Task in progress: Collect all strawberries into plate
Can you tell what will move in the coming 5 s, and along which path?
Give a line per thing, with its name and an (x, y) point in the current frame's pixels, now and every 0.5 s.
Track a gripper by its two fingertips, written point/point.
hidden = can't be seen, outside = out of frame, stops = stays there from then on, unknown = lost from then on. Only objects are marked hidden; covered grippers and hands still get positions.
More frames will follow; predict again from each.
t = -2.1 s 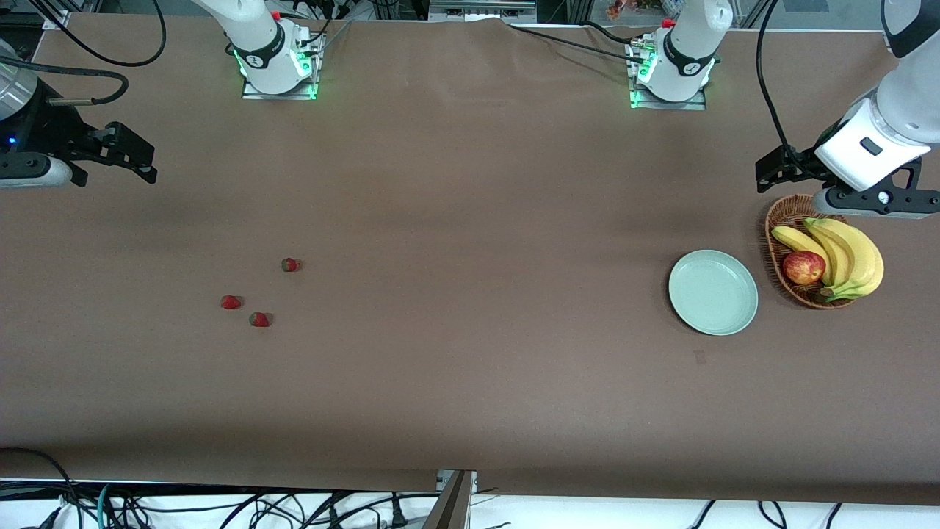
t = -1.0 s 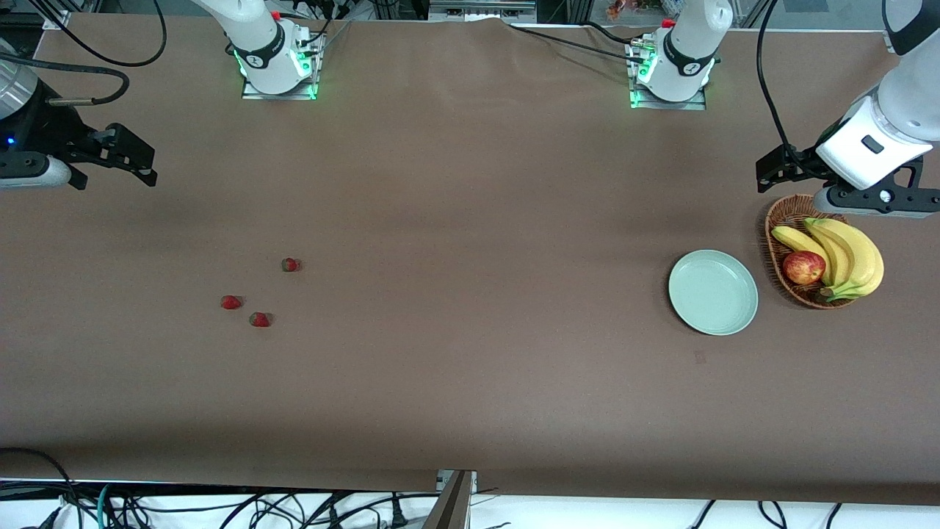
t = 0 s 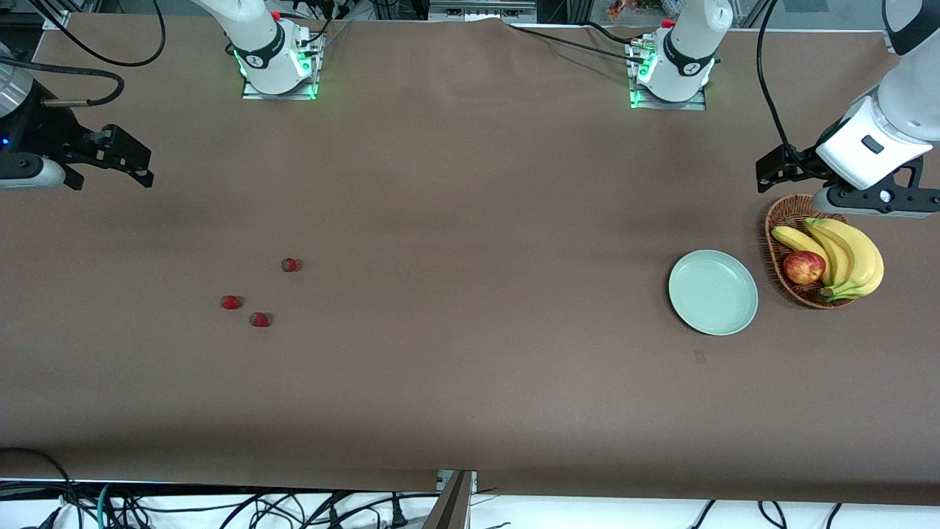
red strawberry: (291, 264) (291, 264) (291, 264) (291, 264) hidden hidden hidden hidden hidden hidden (545, 251)
robot's right gripper: (84, 185)/(148, 183) (87, 189)/(150, 185) (181, 249)/(230, 243) (244, 266)/(284, 261) (264, 267)/(299, 264) (273, 267)/(301, 264) (285, 267)/(298, 266) (320, 286)/(335, 286) (430, 294)/(444, 295) (525, 280)/(537, 282) (561, 254)/(577, 257)

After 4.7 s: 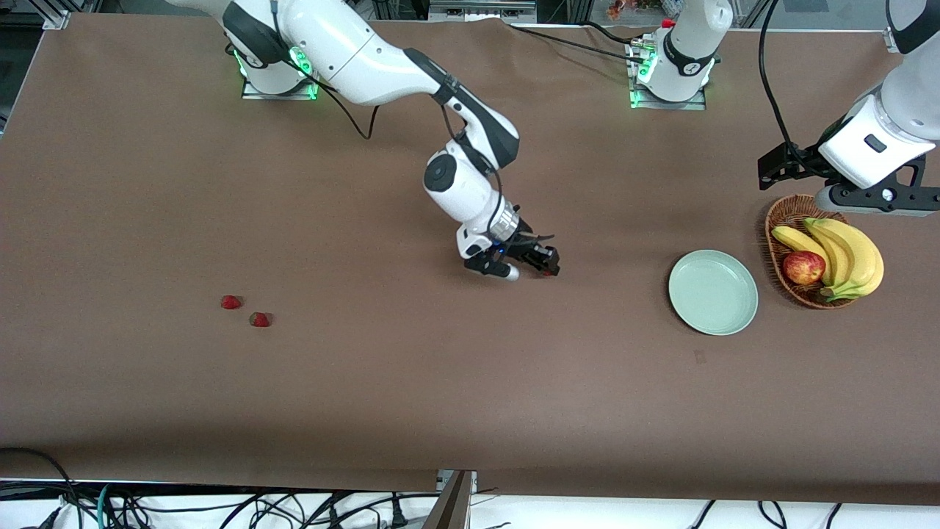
robot's left gripper: (763, 184)/(823, 188) (766, 184)/(826, 188) (761, 174)/(820, 178) (714, 173)/(767, 181) (608, 227)/(650, 230) (525, 232)/(563, 230) (520, 240)/(556, 238) (533, 245)/(550, 244) (557, 240)/(573, 238) (649, 265)/(666, 271) (707, 283)/(718, 294)
robot's right gripper: (544, 270)/(556, 273) (560, 253)/(579, 256) (519, 284)/(543, 289) (431, 309)/(463, 313) (319, 332)/(357, 330) (248, 333)/(285, 326) (236, 327)/(270, 319) (248, 321)/(269, 316) (254, 320)/(268, 316) (267, 319)/(281, 316) (343, 309)/(358, 308)

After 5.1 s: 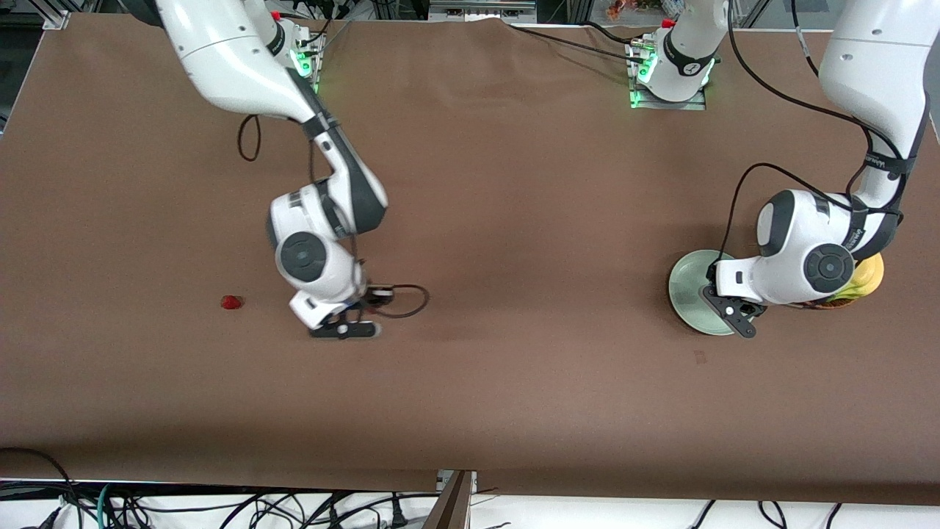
red strawberry: hidden (483, 287) (548, 266) (583, 236) (604, 208) (605, 201) hidden hidden hidden hidden hidden
robot's left gripper: (710, 285)/(722, 297) (707, 283)/(729, 306) (709, 264)/(742, 288) (696, 252)/(731, 270) (662, 243)/(701, 251) (625, 219)/(664, 218) (599, 208)/(634, 202) (591, 211)/(623, 204) (598, 211)/(610, 208) (623, 212)/(638, 210) (677, 240)/(694, 245)
robot's right gripper: (359, 305)/(374, 305) (480, 284)/(494, 286) (555, 261)/(568, 263) (554, 259)/(579, 264) (490, 292)/(519, 298) (370, 315)/(402, 315) (261, 319)/(293, 312) (212, 313)/(242, 303) (217, 310)/(244, 301) (226, 309)/(240, 304) (266, 316)/(281, 313)

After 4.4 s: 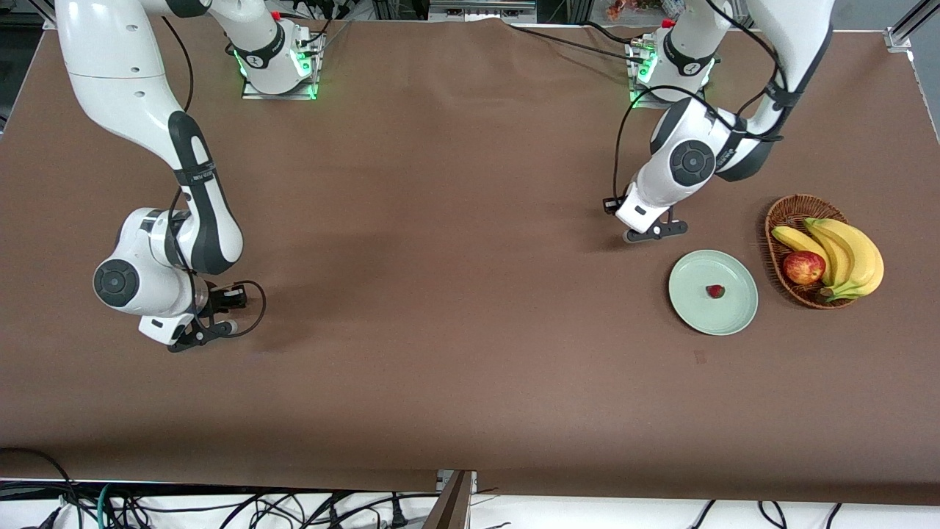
red strawberry: hidden hidden hidden hidden hidden (577, 282) (590, 298) (590, 298) (590, 298) (615, 303) hidden
robot's left gripper: (615, 211)/(630, 209) (673, 236)/(690, 239) (694, 278)/(706, 289) (698, 287)/(712, 303) (697, 270)/(728, 297) (673, 248)/(712, 261) (612, 274)/(649, 288) (579, 286)/(613, 304) (582, 291)/(607, 305) (600, 303)/(612, 309) (673, 281)/(686, 289)
robot's right gripper: (225, 309)/(240, 304) (253, 315)/(268, 311) (403, 313)/(418, 314) (494, 294)/(507, 297) (533, 276)/(551, 281) (503, 286)/(538, 296) (405, 308)/(447, 317) (290, 303)/(336, 309) (212, 287)/(262, 289) (167, 249)/(218, 251) (136, 199)/(190, 201)

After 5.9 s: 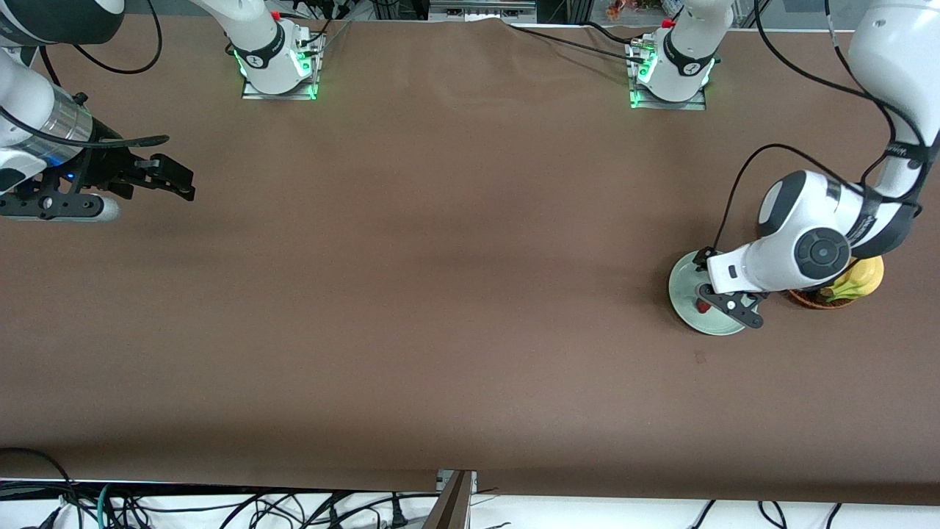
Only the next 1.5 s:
robot's left gripper: (700, 267)/(728, 285) (752, 251)/(800, 273) (812, 219)/(875, 237) (793, 210)/(854, 214)

